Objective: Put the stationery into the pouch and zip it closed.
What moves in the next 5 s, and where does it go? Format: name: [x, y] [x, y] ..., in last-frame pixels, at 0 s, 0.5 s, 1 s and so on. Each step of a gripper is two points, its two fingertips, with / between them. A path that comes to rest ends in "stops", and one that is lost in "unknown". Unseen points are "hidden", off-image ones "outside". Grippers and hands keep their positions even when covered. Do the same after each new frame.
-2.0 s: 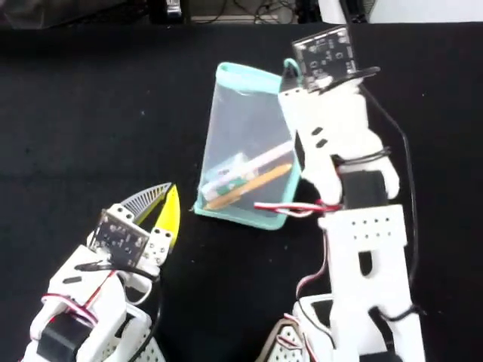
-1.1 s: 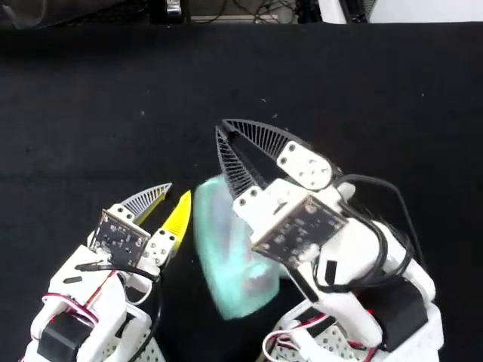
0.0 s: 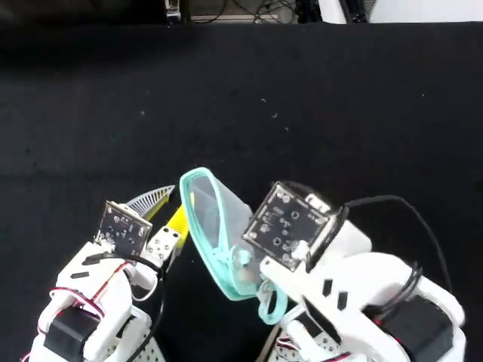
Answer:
translucent teal zipper pouch: [229, 238] [228, 236] [224, 232] [224, 220] [227, 203] [231, 196] [229, 200] [229, 198] [222, 194] [220, 192] [218, 187]
left gripper: [174, 186]/[192, 193] [174, 184]/[192, 192] [173, 183]/[190, 190] [173, 187]/[190, 194] [176, 192]/[193, 201] [191, 191]/[207, 205] [184, 204]/[201, 217] [189, 227]/[213, 248] [177, 214]/[203, 232] [170, 203]/[200, 221] [167, 181]/[196, 194]
right gripper: [251, 211]/[276, 183] [239, 259]/[253, 219] [220, 255]/[229, 226] [218, 228]/[228, 205] [227, 185]/[242, 165] [236, 162]/[254, 144] [238, 172]/[255, 154] [235, 170]/[252, 152] stops

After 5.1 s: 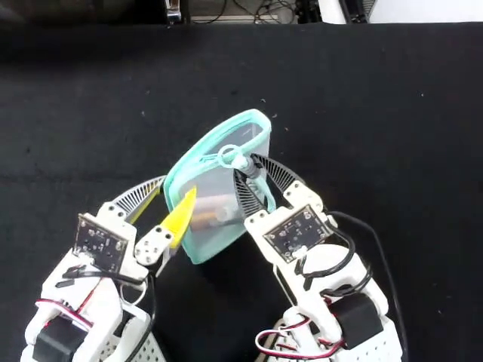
left gripper: [167, 176]/[195, 187] [171, 173]/[194, 183] [178, 179]/[195, 187] [182, 180]/[195, 187] [179, 174]/[193, 180] [177, 171]/[191, 177] [177, 171]/[190, 176] [176, 171]/[189, 176] [172, 171]/[186, 176] stops
right gripper: [234, 169]/[251, 154] [235, 169]/[251, 154] [227, 173]/[244, 158] [222, 176]/[239, 161] [221, 177]/[237, 163] [230, 191]/[256, 165] [223, 183]/[256, 151] [201, 160]/[235, 130] [191, 161]/[221, 132] [187, 179]/[213, 146] [184, 168]/[207, 142]

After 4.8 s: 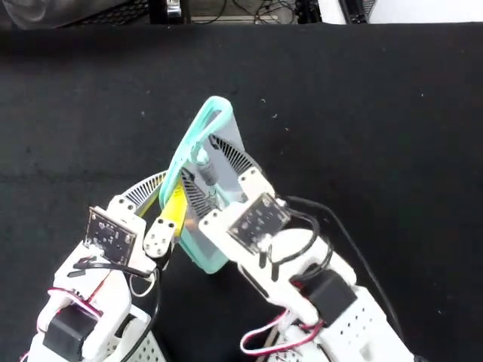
translucent teal zipper pouch: [210, 186] [208, 190] [202, 192] [198, 192] [197, 192] [198, 192] [198, 192] [198, 192] [198, 192] [201, 192] [204, 190]
left gripper: [171, 170]/[186, 176] [173, 179]/[185, 184] [172, 185]/[182, 192] [168, 186]/[178, 193] [167, 185]/[177, 192] [169, 186]/[178, 193] [171, 187]/[180, 195] [171, 187]/[180, 195] [171, 187]/[180, 195] [173, 188]/[182, 195] [176, 186]/[185, 194]
right gripper: [181, 168]/[210, 135] [189, 169]/[202, 153] [200, 176]/[207, 169] [199, 175]/[206, 168] [197, 171]/[206, 158] [202, 167]/[213, 148] [203, 165]/[213, 146] [195, 169]/[203, 158] [199, 168]/[205, 159] [208, 164]/[217, 151] [221, 144]/[233, 129]

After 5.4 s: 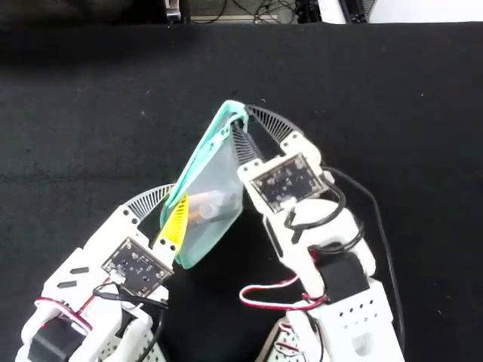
translucent teal zipper pouch: [207, 186] [208, 186] [208, 185] [212, 185] [212, 184] [199, 185] [158, 181] [116, 177] [153, 160] [186, 151] [189, 150]
left gripper: [177, 184]/[187, 192] [178, 183]/[188, 192] [178, 184]/[188, 192] [179, 185]/[187, 194] [179, 185]/[187, 194] [168, 183]/[177, 192] [140, 162]/[150, 169] [112, 140]/[123, 146] [164, 129]/[177, 133] [211, 128]/[226, 132] [191, 134]/[210, 140]
right gripper: [232, 121]/[246, 106] [234, 117]/[248, 100] [241, 111]/[254, 95] [273, 90]/[285, 77] [269, 100]/[286, 82] [242, 149]/[274, 115] [284, 172]/[304, 154] [326, 195]/[334, 193] [325, 198]/[331, 197] stops

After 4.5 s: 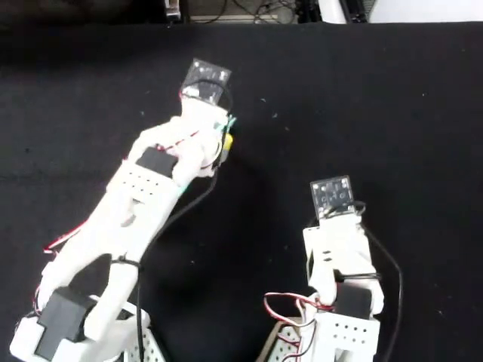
left gripper: [211, 128]/[226, 132] [191, 134]/[210, 140] [170, 141]/[195, 148] [147, 153]/[175, 161] [121, 189]/[140, 192] [117, 207]/[127, 208] [129, 215]/[135, 216] [150, 222]/[155, 223] [126, 221]/[131, 222] [93, 219]/[98, 218] [100, 216]/[106, 216]
right gripper: [325, 199]/[331, 198] [325, 199]/[331, 198] [325, 199]/[331, 198] [325, 199]/[331, 198] [325, 201]/[330, 200] [328, 210]/[333, 209] [336, 213]/[341, 213] stops

